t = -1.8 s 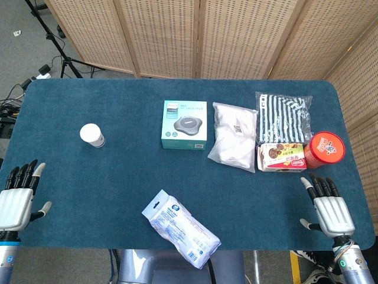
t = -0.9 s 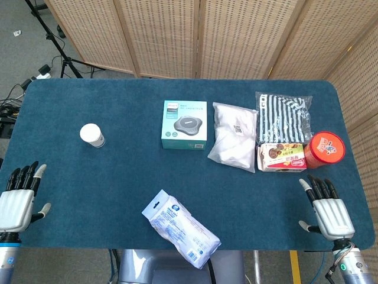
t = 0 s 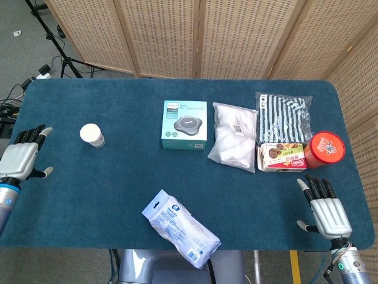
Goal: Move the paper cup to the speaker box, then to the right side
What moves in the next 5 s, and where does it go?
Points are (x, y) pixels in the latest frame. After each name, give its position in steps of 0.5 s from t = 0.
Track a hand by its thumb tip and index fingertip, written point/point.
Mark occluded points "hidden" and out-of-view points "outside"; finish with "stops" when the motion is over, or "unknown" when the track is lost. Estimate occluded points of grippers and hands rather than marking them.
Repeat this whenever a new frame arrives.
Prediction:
white paper cup: (93, 135) (93, 135) (93, 135) (93, 135) (93, 135) (93, 135) (93, 136) (92, 138) (96, 136) (134, 144) (178, 152)
left robot hand: (53, 168)/(52, 129) (59, 155)/(59, 120) (66, 151)/(67, 117) (75, 150)/(77, 117) (84, 149)/(87, 118) (91, 148)/(94, 120) (90, 146)/(94, 122) (89, 146)/(92, 125) (92, 144)/(97, 123) (127, 152)/(138, 130) (170, 159)/(184, 137)
right robot hand: (298, 221)/(298, 180) (296, 220)/(296, 179) (294, 220)/(294, 179) (291, 222)/(290, 181) (290, 222)/(287, 182) (289, 222)/(286, 182) (289, 223)/(286, 182) (289, 223)/(286, 182) (289, 223)/(286, 182) (290, 223)/(288, 182) (292, 222)/(292, 181)

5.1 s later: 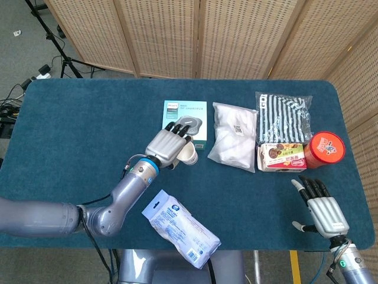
white paper cup: (187, 153) (197, 160) (198, 165) stops
left robot hand: (178, 160)/(192, 138) (190, 166)/(204, 145) (191, 169)/(207, 148) (195, 169)/(212, 142) (179, 159)/(195, 123) (115, 155)/(120, 113) (72, 179)/(69, 139) (63, 192)/(57, 154) (58, 187)/(49, 149) (55, 185)/(45, 147) (54, 185)/(45, 147)
right robot hand: (293, 222)/(292, 180) (298, 218)/(299, 176) (302, 216)/(305, 174) (302, 215)/(306, 174) (301, 216)/(304, 174) (299, 216)/(300, 175) (289, 212)/(288, 171) (268, 201)/(262, 161) (220, 195)/(208, 156) (199, 190)/(186, 153) (200, 186)/(187, 150)

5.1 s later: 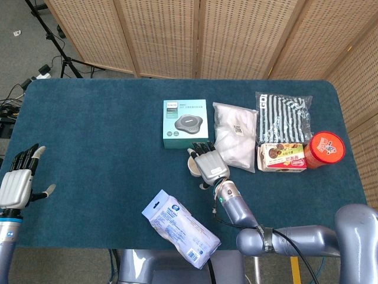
white paper cup: (198, 165) (198, 165) (198, 165) (199, 167) (203, 163) (211, 153) (239, 140) (270, 153) (283, 160) (289, 170) (292, 176)
left robot hand: (54, 185)/(45, 147) (56, 185)/(45, 147) (56, 186)/(47, 148) (57, 186)/(48, 148) (57, 187)/(48, 148) (56, 187)/(47, 149) (57, 188)/(49, 149) (61, 189)/(55, 151) (65, 191)/(59, 153) stops
right robot hand: (200, 186)/(188, 150) (198, 182)/(188, 150) (198, 179)/(190, 151) (200, 178)/(193, 153) (205, 173)/(198, 149) (212, 163)/(207, 138) (239, 151)/(236, 125) (270, 163)/(270, 138) (280, 171)/(284, 145) (287, 179)/(291, 155) (290, 185)/(293, 162)

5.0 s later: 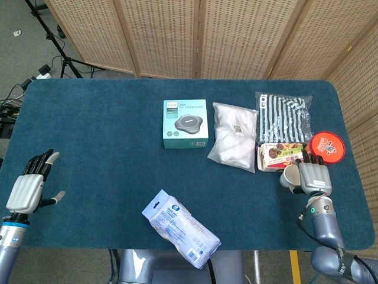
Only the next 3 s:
white paper cup: (292, 176) (288, 177) (285, 179) stops
right robot hand: (290, 185)/(293, 162) (286, 187)/(289, 163) (285, 189)/(290, 164) (283, 192)/(288, 162) (284, 189)/(291, 153) (281, 193)/(283, 151) (284, 210)/(282, 172)

